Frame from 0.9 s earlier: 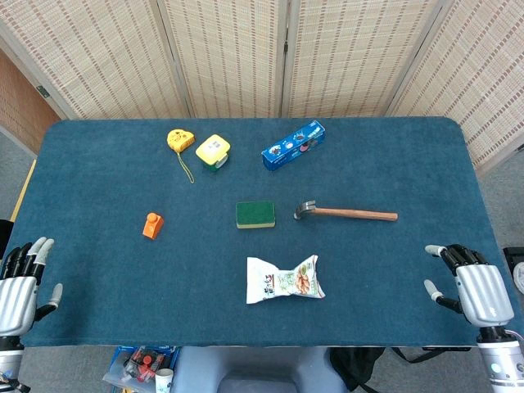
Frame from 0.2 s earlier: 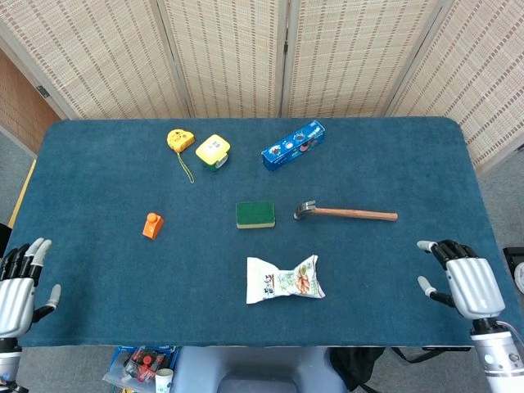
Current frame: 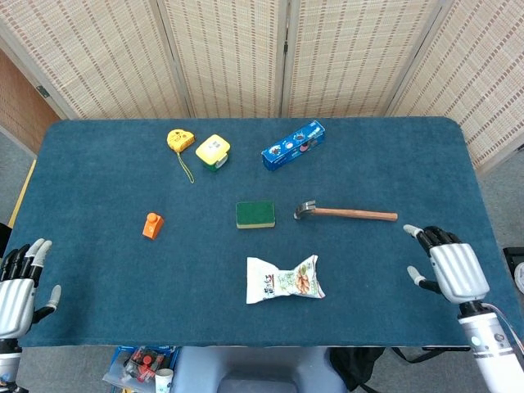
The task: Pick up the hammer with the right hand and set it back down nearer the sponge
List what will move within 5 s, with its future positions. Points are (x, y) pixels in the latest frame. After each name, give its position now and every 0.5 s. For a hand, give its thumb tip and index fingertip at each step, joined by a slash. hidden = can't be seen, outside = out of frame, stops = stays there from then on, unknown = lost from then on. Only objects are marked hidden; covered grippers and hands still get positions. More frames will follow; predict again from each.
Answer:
claw hammer with wooden handle: (345, 213) (345, 213) (345, 213) (345, 213) (345, 213) (345, 213) (345, 213) (345, 213) (348, 214) (358, 201) (363, 207)
left hand: (57, 287)/(50, 242) (52, 291)/(43, 246) (52, 292)/(43, 248) (51, 293)/(42, 249) (49, 294)/(40, 249) (48, 294)/(39, 250) (47, 295)/(38, 251) (47, 295)/(38, 251) (48, 295)/(38, 251) (51, 294)/(41, 250) (52, 295)/(43, 251)
right hand: (410, 269)/(405, 228) (362, 236)/(351, 198) (337, 220)/(326, 191) (330, 221)/(322, 197) (325, 221)/(319, 201) (322, 220)/(318, 204) (322, 218)/(318, 205) (322, 217)/(318, 205) (323, 216)/(320, 205) (328, 213)/(323, 202) (332, 213)/(327, 203)

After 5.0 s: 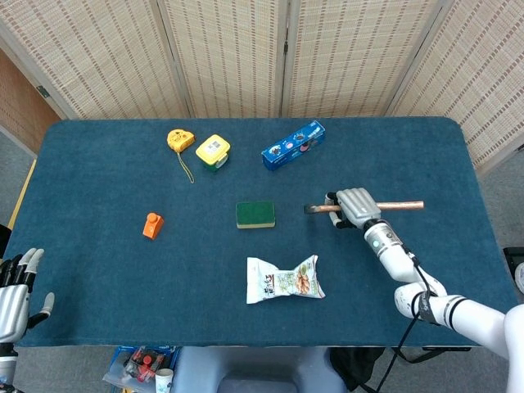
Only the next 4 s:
claw hammer with wooden handle: (363, 207) (361, 211) (335, 212) (314, 210) (316, 213) (326, 212) (340, 210) (338, 227) (337, 231)
right hand: (332, 213)/(327, 203) (329, 214)/(325, 204) (305, 215)/(300, 205) (284, 214)/(280, 204) (286, 212)/(283, 201) (296, 208)/(293, 197) (309, 206)/(308, 196) (310, 217)/(310, 175) (345, 215)/(350, 162)

